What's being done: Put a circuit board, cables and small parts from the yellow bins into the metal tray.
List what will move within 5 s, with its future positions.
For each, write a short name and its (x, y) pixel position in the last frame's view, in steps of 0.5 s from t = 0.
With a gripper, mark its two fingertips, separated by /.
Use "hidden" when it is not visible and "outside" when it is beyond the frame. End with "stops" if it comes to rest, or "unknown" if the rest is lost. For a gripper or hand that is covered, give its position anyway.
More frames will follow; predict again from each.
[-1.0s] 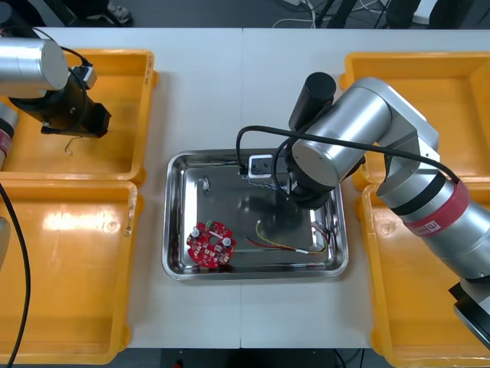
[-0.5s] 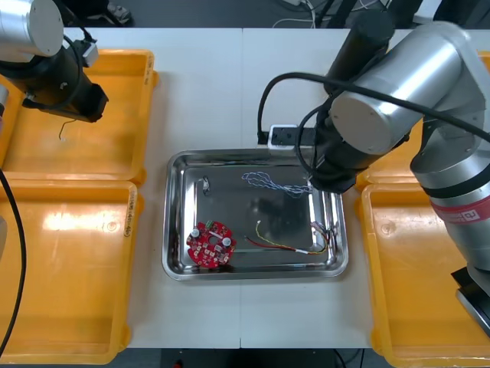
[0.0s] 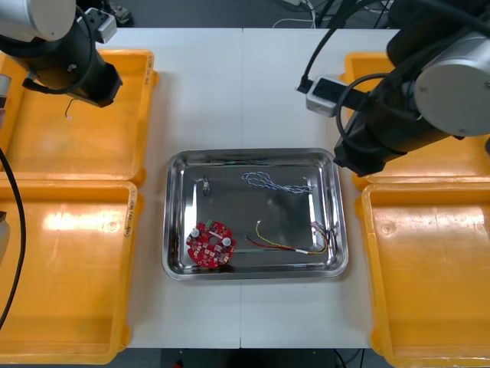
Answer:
small metal part with thin wire: (75, 102) (130, 121) hidden hidden hidden hidden hidden hidden hidden (204, 171) (204, 171)
robot's left gripper: (103, 98)/(91, 94) (155, 112)/(142, 110) (195, 137)/(183, 136) (212, 159)/(201, 159) (213, 169)/(202, 169) (215, 176)/(204, 175) (223, 176)/(200, 175) (223, 175)/(200, 174) (210, 171)/(185, 170) (166, 153)/(139, 152) (107, 154)/(78, 153)
robot's right gripper: (336, 161)/(349, 137) (394, 146)/(418, 134) (437, 151)/(467, 149) (474, 180)/outside (484, 193)/outside (483, 202)/outside (482, 200)/outside (479, 202)/outside (478, 204)/outside (478, 212)/outside (479, 213)/outside

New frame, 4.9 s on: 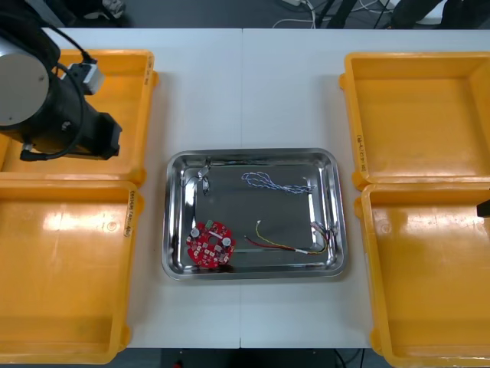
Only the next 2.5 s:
robot's left gripper: (118, 151)/(90, 149) (66, 162)/(37, 162) (42, 191)/(13, 190) (38, 208)/(9, 208) (31, 209)/(1, 209) (29, 200)/outside

